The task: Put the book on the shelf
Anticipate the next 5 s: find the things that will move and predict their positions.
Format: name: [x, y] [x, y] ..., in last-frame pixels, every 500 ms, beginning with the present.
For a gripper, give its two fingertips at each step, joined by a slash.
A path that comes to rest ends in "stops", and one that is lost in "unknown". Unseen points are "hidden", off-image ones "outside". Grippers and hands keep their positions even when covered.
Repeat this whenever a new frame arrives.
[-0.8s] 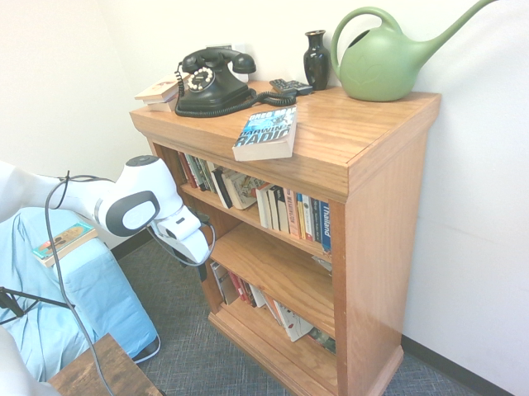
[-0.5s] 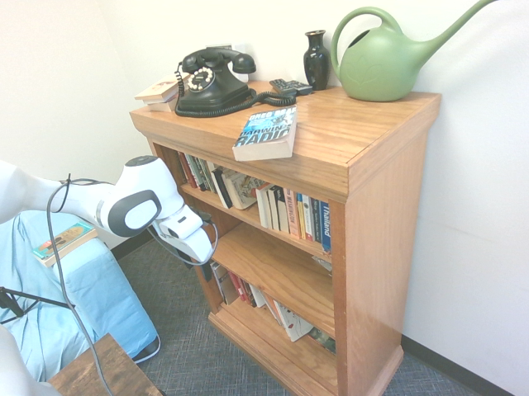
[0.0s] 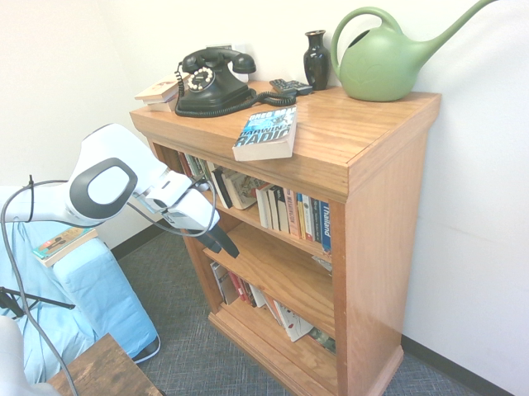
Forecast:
blue Darwin's Radio paperback book: [266, 134] [266, 134] [266, 134] [266, 134] [266, 134] [266, 134] [266, 134] [261, 131] [200, 155] [171, 197] [195, 211]
gripper: [234, 253]/[218, 249] [262, 200]/[249, 217] [264, 137]/[257, 170] [283, 134]/[276, 169] [283, 133]/[277, 169] [285, 132]/[279, 167] [282, 137]/[279, 155] [281, 142]/[279, 151] [185, 161]/[183, 165] [161, 239]/[157, 238] [198, 246]/[193, 245]

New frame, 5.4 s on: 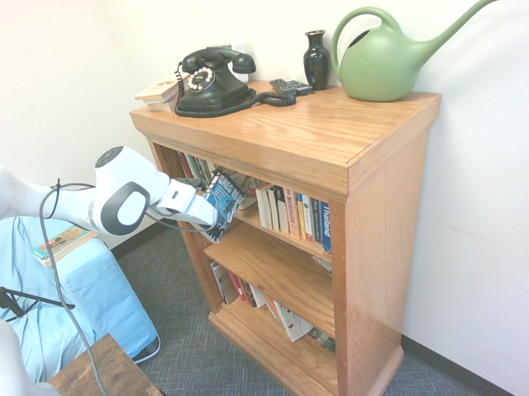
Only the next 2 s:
blue Darwin's Radio paperback book: [217, 205] [231, 199] [236, 192] [241, 188] [244, 186]
gripper: [215, 233]/[211, 232] [228, 223]/[224, 222] [232, 214]/[228, 212] [240, 209]/[237, 208] [242, 208]/[238, 207]

